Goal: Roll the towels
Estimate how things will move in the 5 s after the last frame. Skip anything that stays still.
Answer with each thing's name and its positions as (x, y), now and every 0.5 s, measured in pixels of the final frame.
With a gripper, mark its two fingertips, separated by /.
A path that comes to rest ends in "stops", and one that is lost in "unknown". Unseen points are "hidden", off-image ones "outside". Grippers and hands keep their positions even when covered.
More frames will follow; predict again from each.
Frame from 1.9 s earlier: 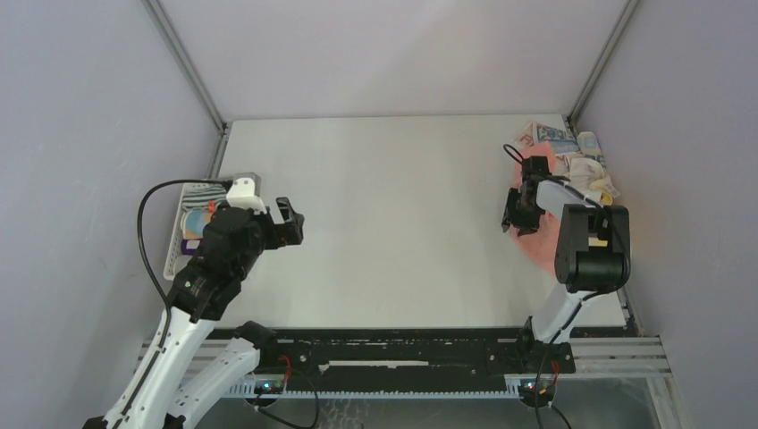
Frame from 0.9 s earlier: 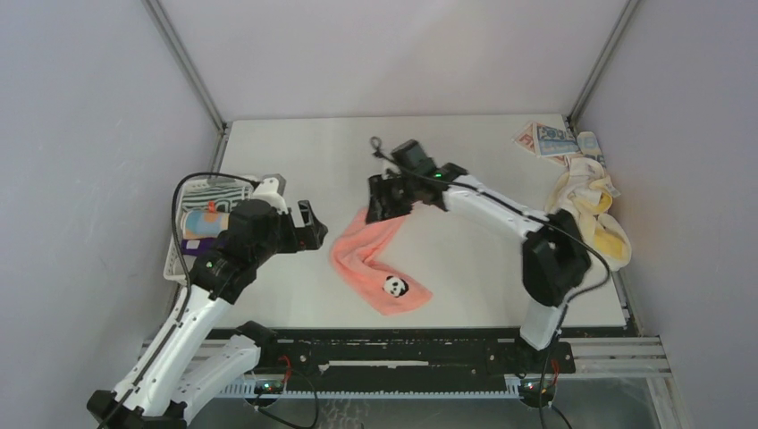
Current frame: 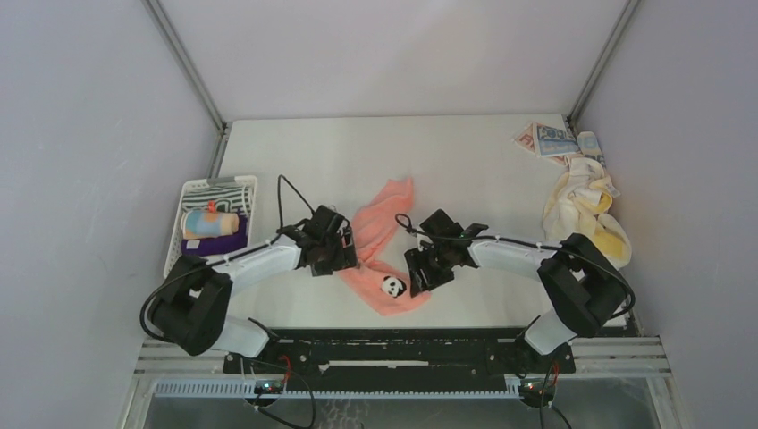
pink panda towel: (380, 250) (394, 216) (405, 203) (403, 201) (375, 218) (367, 217) (367, 215) (367, 216) (361, 229) (377, 234) (464, 218)
robot's left gripper: (333, 271)/(357, 266) (370, 212)/(385, 212) (343, 209)/(370, 206) (376, 238)/(385, 238) (309, 256)/(318, 254) (320, 262)/(342, 255) (338, 272)/(356, 271) (351, 276)/(354, 276) (342, 302)/(342, 302) (327, 306)/(327, 306) (333, 297)/(333, 297)
robot's right gripper: (412, 295)/(426, 290) (389, 294)/(390, 293) (413, 242)/(425, 238) (444, 246)/(459, 244) (440, 246)/(455, 243) (441, 244)/(456, 242) (442, 244)/(457, 242) (443, 232)/(457, 231) (427, 195)/(440, 200) (434, 195)/(434, 196) (477, 153)/(488, 157)

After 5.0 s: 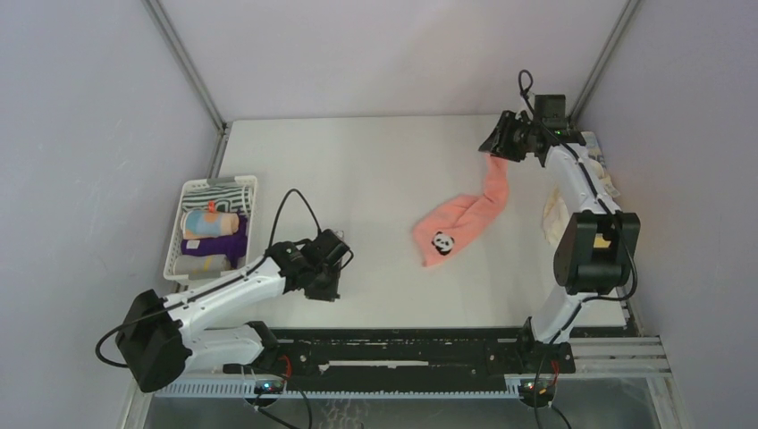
pink panda towel: (464, 218) (466, 212) (467, 209) (465, 209) (430, 228) (410, 237) (411, 237) (410, 237) (416, 208) (419, 139) (413, 190)
robot's left gripper: (333, 298)/(333, 298) (366, 271)/(383, 273) (419, 266)/(439, 267) (442, 262)/(442, 262) (383, 228)/(383, 228) (344, 257)/(344, 257) (342, 259)/(342, 259) (340, 259)/(340, 259) (328, 234)/(328, 234) (320, 111)/(320, 111) (331, 246)/(331, 246)
robot's right gripper: (479, 150)/(489, 153) (473, 210)/(488, 214) (475, 214)/(490, 219) (477, 213)/(490, 219) (480, 202)/(495, 207) (463, 211)/(475, 216) (472, 206)/(482, 212) (467, 210)/(472, 213) (478, 175)/(479, 175) (532, 85)/(532, 85) (497, 222)/(497, 222)

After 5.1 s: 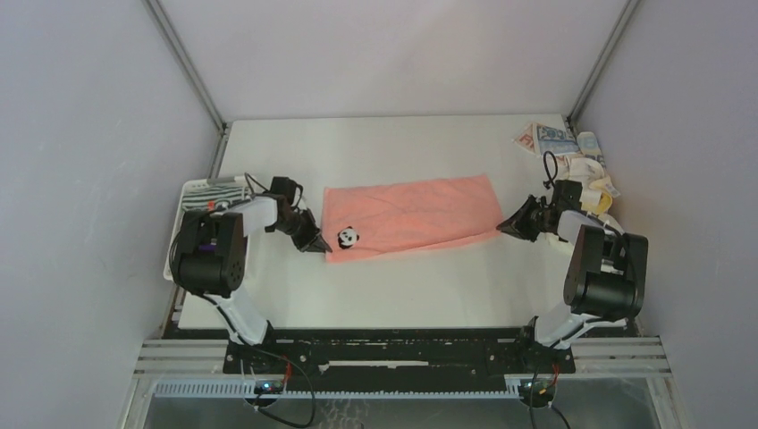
pink panda towel: (411, 218) (409, 220) (409, 220) (410, 233) (403, 243) (403, 243) stops
robot's left gripper: (329, 250)/(329, 250) (302, 263)/(312, 257) (333, 246)/(339, 243) (331, 262)/(337, 258) (327, 228)/(337, 221) (324, 221)/(332, 215) (316, 221)/(327, 213) (289, 209)/(304, 203) (285, 220)/(301, 216) stops
robot's right gripper: (499, 227)/(499, 227) (502, 237)/(515, 245) (479, 228)/(488, 237) (489, 249)/(496, 259) (476, 205)/(485, 213) (468, 190)/(475, 199) (477, 187)/(486, 197) (474, 168)/(487, 169) (463, 195)/(475, 193) (464, 198)/(475, 195) (469, 198)/(469, 198)

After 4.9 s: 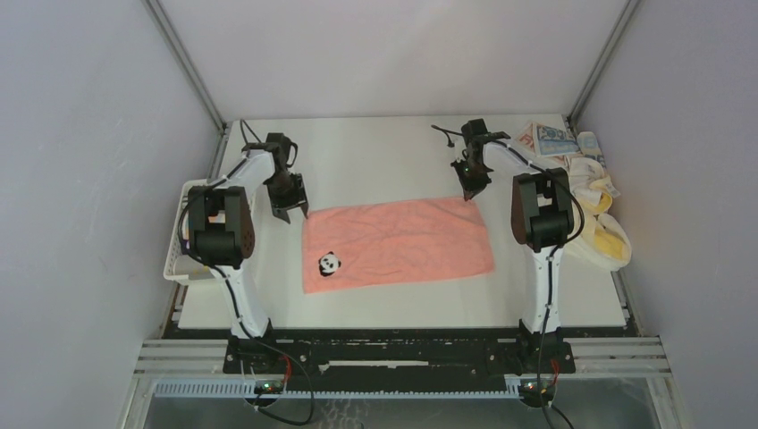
pink panda towel: (397, 242) (397, 242) (397, 242) (398, 239) (401, 232) (404, 226) (406, 237) (406, 245) stops
robot's left gripper: (290, 222)/(306, 217) (298, 211)/(310, 207) (301, 216)/(312, 214) (307, 217)/(316, 215) (319, 215)/(319, 215) (316, 197)/(316, 197) (312, 222)/(312, 222) (314, 231)/(314, 231) (314, 241)/(314, 241) stops
robot's right gripper: (469, 198)/(469, 198) (468, 196)/(468, 196) (468, 195)/(468, 195) (475, 195)/(476, 195) (481, 187)/(482, 187) (485, 177)/(486, 177) (489, 202)/(489, 202) (499, 218)/(499, 218) (498, 230)/(498, 230) stops

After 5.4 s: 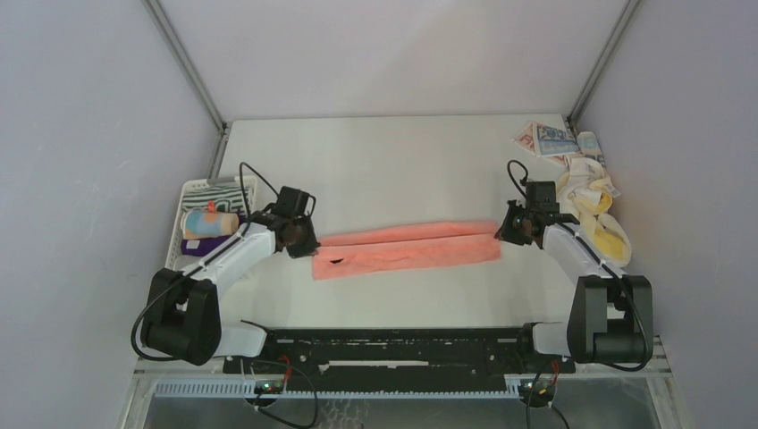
robot's left gripper: (314, 252)/(314, 252) (314, 251)/(314, 251) (309, 266)/(316, 263) (305, 265)/(320, 257) (330, 258)/(335, 255) (322, 268)/(326, 266) (317, 256)/(328, 250) (317, 246)/(325, 241) (316, 244)/(326, 237) (312, 259)/(322, 252) (312, 260)/(323, 253)
robot's right gripper: (499, 236)/(499, 236) (500, 234)/(500, 234) (499, 243)/(505, 245) (491, 236)/(503, 240) (484, 239)/(494, 245) (486, 244)/(494, 251) (477, 220)/(484, 228) (474, 211)/(479, 220) (480, 205)/(486, 214) (464, 224)/(470, 232) (474, 230)/(484, 237)

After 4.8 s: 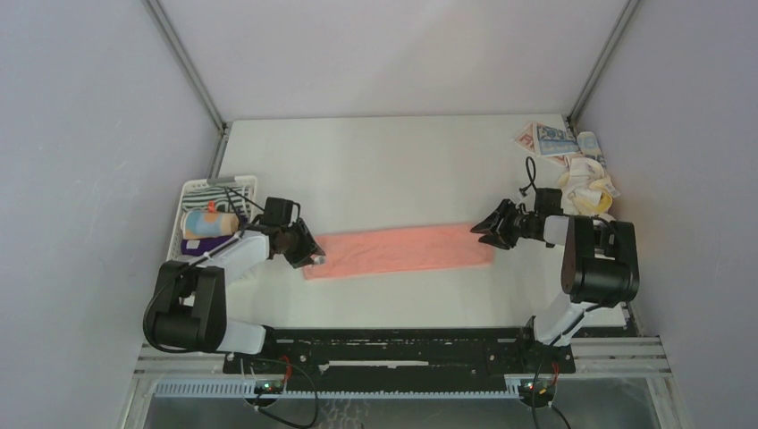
pink panda towel: (398, 250) (398, 250) (398, 250) (398, 250) (406, 248) (425, 243) (420, 242) (410, 241) (404, 243) (398, 242) (394, 242)
robot's left gripper: (313, 260)/(322, 253) (306, 260)/(320, 251) (288, 253)/(309, 242) (287, 253)/(308, 242) (287, 254)/(307, 243) (308, 258)/(327, 247) (333, 256)/(340, 252) (341, 251)/(341, 250) stops
robot's right gripper: (472, 230)/(479, 238) (487, 219)/(501, 225) (480, 245)/(495, 248) (479, 245)/(492, 246) (482, 245)/(483, 245) (508, 224)/(508, 224) (488, 218)/(488, 218) (452, 221)/(452, 221) (411, 231)/(411, 231) (381, 231)/(381, 230) (375, 238)/(375, 238)

